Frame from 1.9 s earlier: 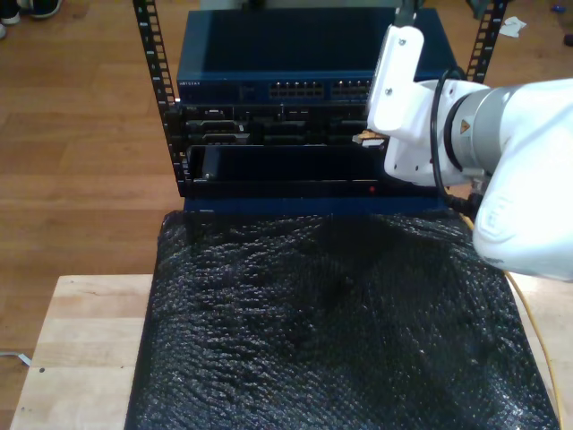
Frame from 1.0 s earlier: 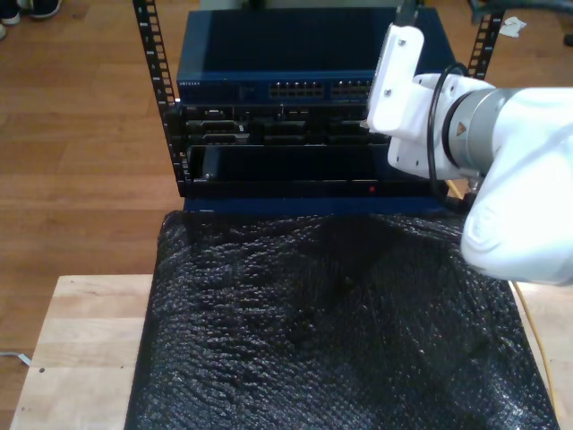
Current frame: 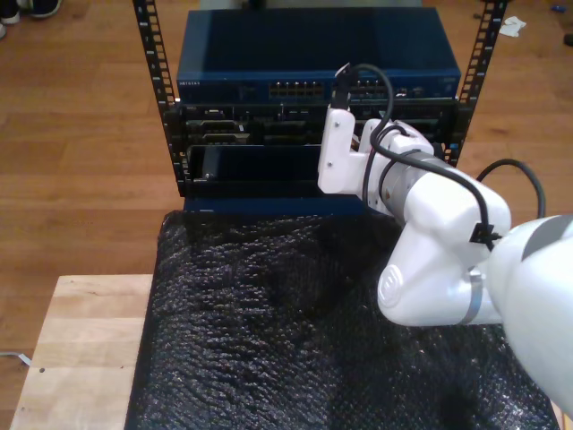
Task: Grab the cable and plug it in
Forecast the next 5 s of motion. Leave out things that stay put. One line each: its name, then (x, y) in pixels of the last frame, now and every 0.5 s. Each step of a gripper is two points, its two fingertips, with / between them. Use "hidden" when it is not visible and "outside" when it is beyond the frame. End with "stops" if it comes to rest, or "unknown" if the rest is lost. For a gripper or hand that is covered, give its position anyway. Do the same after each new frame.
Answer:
yellow ethernet cable: (479, 253) (479, 255) (477, 251) (475, 246) (473, 242) (477, 244) (483, 238) (483, 232) stops
robot's right gripper: (361, 146)/(362, 138) (364, 157)/(365, 150) (370, 144)/(371, 137) (356, 132)/(357, 125) (357, 127)/(357, 120) (374, 130)/(374, 123) (398, 116)/(399, 109) (395, 107)/(396, 100) (393, 96)/(394, 90) (392, 100)/(393, 95) (401, 100)/(402, 95)

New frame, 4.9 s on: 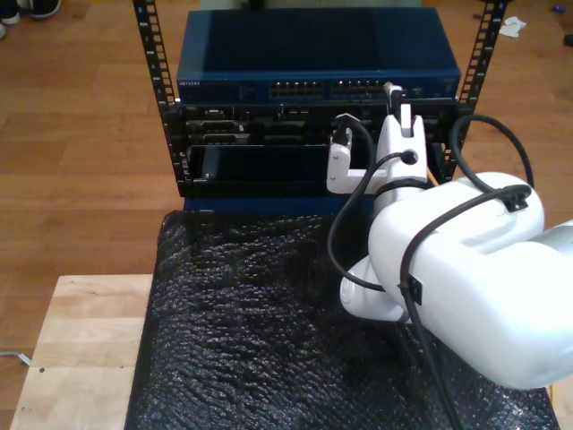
robot's right gripper: (398, 102)/(399, 97) (400, 104)/(401, 99) (396, 105)/(397, 100) (394, 110)/(396, 105) (391, 109)/(393, 104) (384, 109)/(385, 104) (391, 107)/(393, 102) (392, 106)/(393, 101) stops

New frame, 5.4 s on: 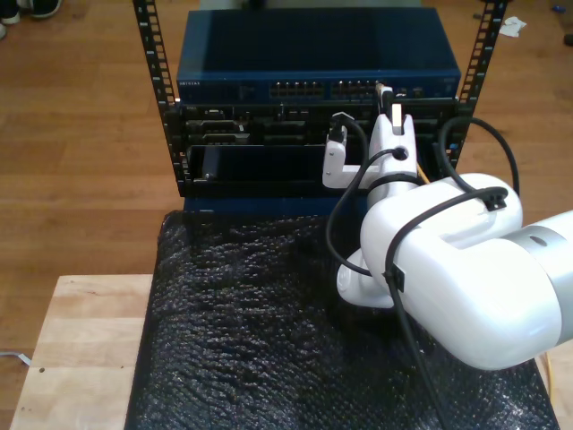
robot's right gripper: (389, 102)/(390, 97) (390, 102)/(391, 97) (390, 101)/(391, 96) (390, 101)/(390, 96) (389, 102)/(390, 97) (388, 100)/(389, 95) (388, 98)/(389, 93) (389, 93)/(390, 88) (391, 92)/(392, 88) (383, 99)/(386, 84) (383, 102)/(388, 74)

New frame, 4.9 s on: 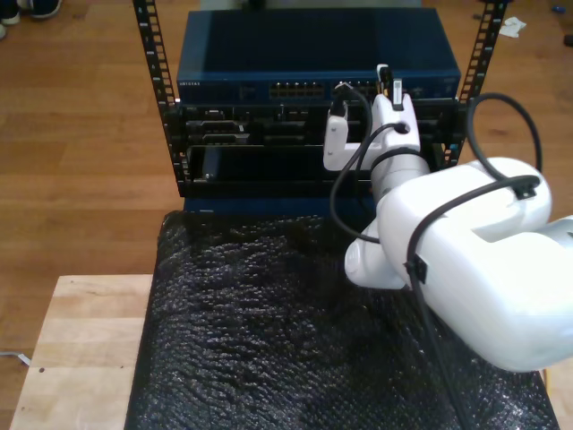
robot's right gripper: (383, 102)/(387, 75) (386, 98)/(391, 68) (394, 106)/(400, 70) (407, 106)/(414, 60) (444, 107)/(447, 58) (513, 166)/(495, 115) outside outside outside outside outside

